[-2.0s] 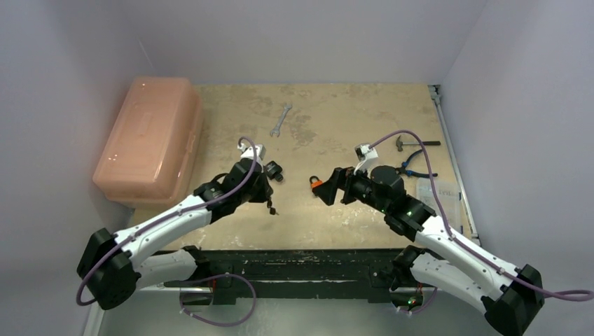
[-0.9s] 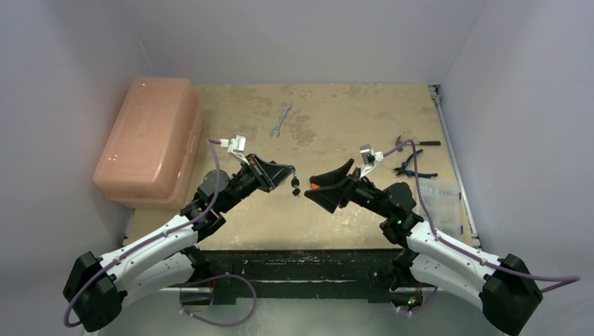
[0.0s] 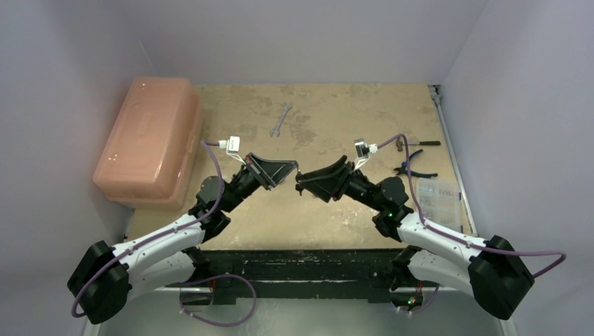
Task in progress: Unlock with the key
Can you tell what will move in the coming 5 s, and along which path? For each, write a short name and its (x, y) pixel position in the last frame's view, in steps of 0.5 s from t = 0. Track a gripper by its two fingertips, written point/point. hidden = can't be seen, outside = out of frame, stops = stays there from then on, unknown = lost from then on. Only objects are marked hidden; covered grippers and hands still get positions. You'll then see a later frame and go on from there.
robot's left gripper: (295, 162)/(295, 162) (298, 162)/(298, 162) (299, 163)/(299, 163) (300, 163)/(300, 163) (298, 165)/(298, 165) (294, 172)/(296, 175) (299, 177)/(300, 178) (293, 171)/(293, 171) (291, 168)/(291, 168) stops
robot's right gripper: (302, 182)/(304, 176) (302, 181)/(303, 176) (302, 182)/(302, 177) (301, 181)/(301, 179) (300, 181)/(300, 181) (300, 181)/(300, 181) (297, 190)/(297, 190) (297, 193)/(298, 186) (297, 188)/(298, 182) (297, 183)/(297, 177) (295, 182)/(296, 178)

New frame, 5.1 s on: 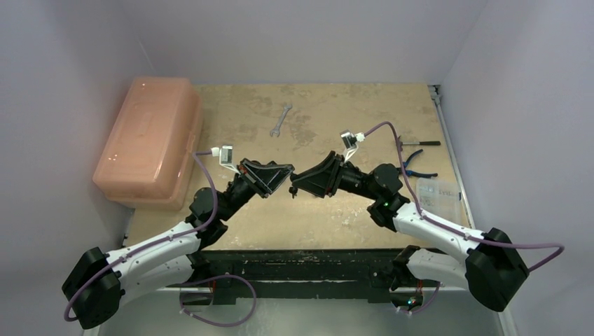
bunch of black-headed keys: (293, 183) (296, 184) (298, 183) (322, 178) (335, 177) (348, 177) (358, 178) (361, 181) stops
robot's left gripper: (292, 166)/(292, 166) (291, 165)/(291, 165) (289, 167)/(292, 169) (284, 162)/(298, 161) (290, 188)/(305, 184) (302, 190)/(320, 184) (312, 188)/(330, 182) (314, 187)/(329, 184) (316, 187)/(326, 185) (309, 191)/(319, 188) (309, 182)/(319, 178)
robot's right gripper: (295, 182)/(295, 178) (293, 180)/(293, 179) (295, 182)/(296, 181) (321, 180)/(322, 180) (343, 181)/(344, 181) (352, 179)/(353, 180) (356, 181)/(357, 181) (358, 183)/(359, 183) stops

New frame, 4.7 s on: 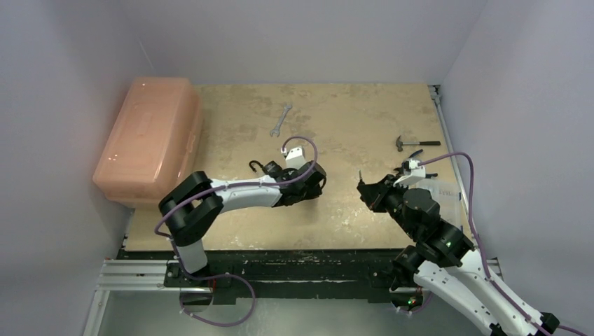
bunch of black-headed keys: (362, 184) (356, 186) (346, 189) (338, 194) (335, 198) (334, 198) (333, 194) (328, 193) (323, 192) (318, 191) (317, 191)
orange and black padlock: hidden hidden (307, 181) (304, 190) (300, 198) stops
robot's left gripper: (306, 190)/(317, 187) (309, 180)/(318, 175) (308, 185)/(316, 178) (301, 189)/(310, 184) (296, 200)/(306, 195) (290, 201)/(307, 193) (296, 189)/(308, 184) (302, 186)/(309, 181) (303, 186)/(311, 182) (306, 183)/(314, 179) (315, 179)/(315, 179)
robot's right gripper: (359, 186)/(361, 186) (354, 189)/(355, 189) (343, 191)/(344, 191) (337, 195)/(338, 195) (333, 201)/(334, 201) (333, 201)/(334, 200) (334, 197)/(335, 197) (320, 194)/(321, 194) stops

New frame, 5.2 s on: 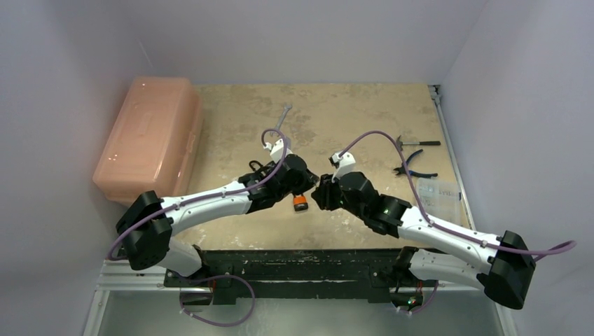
bunch of black-headed keys: (316, 191) (316, 182) (320, 178) (322, 184) (323, 192) (322, 193) (321, 192) (325, 190) (335, 191) (344, 193) (346, 195)
robot's left gripper: (316, 178)/(317, 178) (315, 166)/(316, 166) (321, 160)/(321, 160) (326, 167)/(326, 167) (326, 168)/(326, 168) (325, 167)/(325, 168) (317, 158)/(319, 168) (278, 161)/(299, 161) (270, 178)/(298, 177) (287, 197)/(311, 196) (291, 201)/(312, 200)
robot's right gripper: (312, 194)/(320, 191) (314, 190)/(329, 181) (332, 187)/(337, 176) (329, 188)/(329, 177) (321, 192)/(319, 184) (318, 187)/(317, 186) (317, 188)/(317, 188) (323, 187)/(323, 187) (336, 189)/(336, 189) (343, 192)/(343, 192) (344, 193)/(344, 193)

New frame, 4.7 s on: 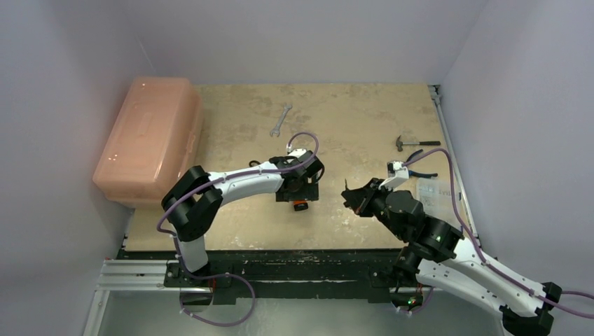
bunch of black-headed keys: (346, 194) (346, 196) (346, 197) (349, 198) (341, 205) (326, 215) (321, 219) (319, 219) stops
orange and black padlock: (300, 200) (300, 200) (298, 200) (302, 199) (307, 196) (312, 192) (309, 196) stops
robot's left gripper: (289, 200)/(312, 199) (291, 203)/(309, 201) (292, 203)/(304, 202) (295, 202)/(306, 200) (311, 194)/(321, 190) (311, 193)/(320, 188) (309, 198)/(317, 192) stops
robot's right gripper: (344, 192)/(345, 192) (344, 194)/(344, 194) (344, 195)/(344, 195) (346, 196)/(346, 196) (341, 200)/(341, 200) (325, 215)/(325, 215) (317, 219)/(317, 219) (317, 220)/(317, 220) (316, 218)/(316, 218) stops

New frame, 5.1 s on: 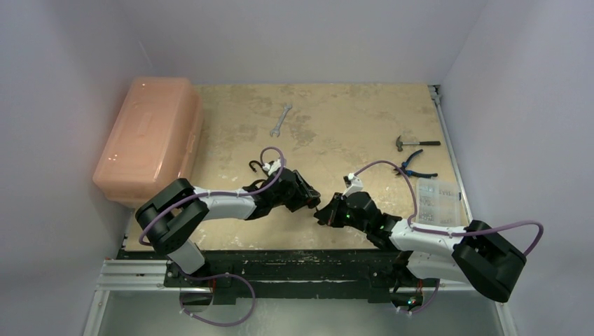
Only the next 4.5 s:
bunch of black-headed keys: (318, 214) (318, 214) (319, 213) (319, 213) (318, 211) (319, 209) (321, 205) (321, 201) stops
orange and black padlock: (310, 198) (310, 198) (311, 197) (311, 197) (310, 195) (311, 193) (312, 191) (312, 187) stops
robot's left gripper: (310, 201)/(318, 195) (310, 201)/(318, 195) (311, 202)/(318, 195) (312, 200)/(319, 194) (310, 199)/(317, 192) (310, 197)/(317, 191) (313, 194)/(320, 187) (315, 191)/(321, 184) stops
robot's right gripper: (316, 214)/(316, 214) (316, 214)/(316, 214) (317, 213)/(317, 213) (317, 212)/(317, 212) (316, 209)/(316, 210) (316, 207)/(316, 207) (319, 203)/(319, 203) (320, 198)/(320, 198) (318, 195)/(318, 195) (311, 193)/(325, 190)

